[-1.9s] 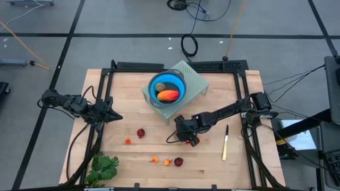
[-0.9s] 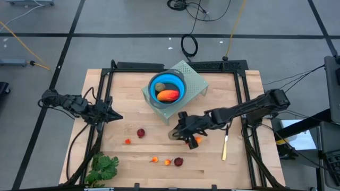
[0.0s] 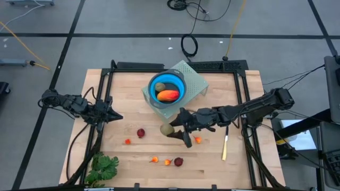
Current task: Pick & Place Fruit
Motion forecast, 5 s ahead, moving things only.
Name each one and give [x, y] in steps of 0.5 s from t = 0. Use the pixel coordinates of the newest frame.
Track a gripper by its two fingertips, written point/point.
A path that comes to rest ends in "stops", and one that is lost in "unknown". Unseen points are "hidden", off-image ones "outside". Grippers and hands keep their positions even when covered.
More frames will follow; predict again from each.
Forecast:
brown potato: [167, 129] [165, 125] [168, 128] [166, 122] [165, 107] [165, 91] [166, 77] [167, 78] [168, 79] [168, 81] [170, 84]
robot's left gripper: [123, 118]/[123, 118] [123, 118]/[123, 118] [123, 118]/[123, 118] [123, 118]/[123, 118] [123, 117]/[123, 118] [124, 113]/[124, 113] [124, 112]/[124, 112] stops
robot's right gripper: [167, 135]/[166, 126] [166, 128]/[164, 126] [170, 131]/[167, 131] [167, 126]/[164, 123] [164, 112]/[162, 106] [163, 93]/[163, 84] [165, 82]/[166, 74] [167, 84]/[168, 76] [166, 85]/[168, 78] stops

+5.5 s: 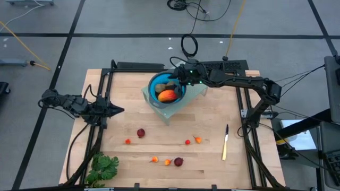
robot's left gripper: [124, 110]/[124, 110] [125, 110]/[124, 110] [124, 110]/[124, 110] [124, 111]/[124, 111] [124, 111]/[124, 112] [125, 109]/[125, 110] [132, 112]/[132, 113] [138, 117]/[138, 118] [141, 121]/[141, 121] [148, 128]/[148, 128] [150, 132]/[150, 132]
robot's right gripper: [165, 86]/[168, 78] [167, 85]/[169, 78] [168, 95]/[168, 94] [172, 105]/[172, 105] [183, 105]/[183, 105] [199, 109]/[199, 109] [210, 110]/[210, 110] [215, 112]/[215, 112] stops

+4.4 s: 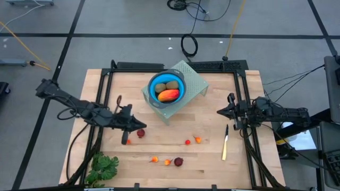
robot's left gripper: [147, 126]/[147, 126] [150, 131]/[150, 131] [149, 137]/[149, 137] [142, 137]/[142, 137] [142, 134]/[142, 135] [138, 132]/[143, 134] [135, 129]/[145, 133] [134, 131]/[144, 134] [135, 133]/[145, 135] [136, 130]/[146, 133] [138, 134]/[148, 137]

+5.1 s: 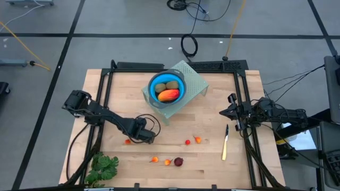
dark red plum: hidden hidden hidden hidden hidden [155, 117] [155, 116] [154, 113] [153, 110] [153, 104] [153, 96]
robot's left gripper: [138, 134]/[148, 137] [138, 134]/[147, 136] [139, 134]/[145, 135] [143, 127]/[149, 129] [154, 118]/[157, 122] [160, 115]/[162, 120] [159, 114]/[162, 120] [158, 109]/[161, 118] [156, 102]/[160, 110] [155, 101]/[159, 109] [156, 90]/[161, 97]

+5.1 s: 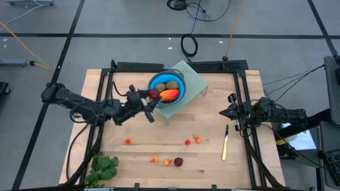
dark red plum: [154, 94] [157, 90] [161, 86] [165, 86] [163, 91] [161, 93] [161, 91] [160, 90] hidden hidden [156, 93]
robot's left gripper: [157, 89]/[161, 95] [157, 81]/[162, 87] [161, 79]/[165, 85] [165, 85]/[168, 91] [163, 89]/[166, 95] [161, 90]/[164, 96] [160, 88]/[164, 95] [161, 88]/[164, 95] [160, 87]/[165, 96] [157, 84]/[163, 92] [154, 91]/[159, 97]

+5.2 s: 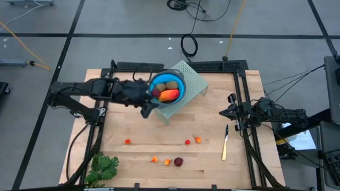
robot's left gripper: [155, 98]/[159, 104] [155, 101]/[159, 110] [155, 103]/[158, 112] [150, 107]/[152, 116] [139, 108]/[139, 117] [133, 107]/[133, 117] [132, 111]/[131, 119] [130, 112]/[127, 121] [129, 113]/[126, 122] [129, 111]/[127, 120] [125, 109]/[123, 119]
robot's right gripper: [219, 113]/[219, 113] [219, 113]/[219, 113] [220, 114]/[220, 114] [216, 116]/[216, 116] [212, 114]/[212, 114] [209, 112]/[209, 112] [202, 123]/[202, 123] [194, 137]/[194, 137] [191, 147]/[191, 147] stops

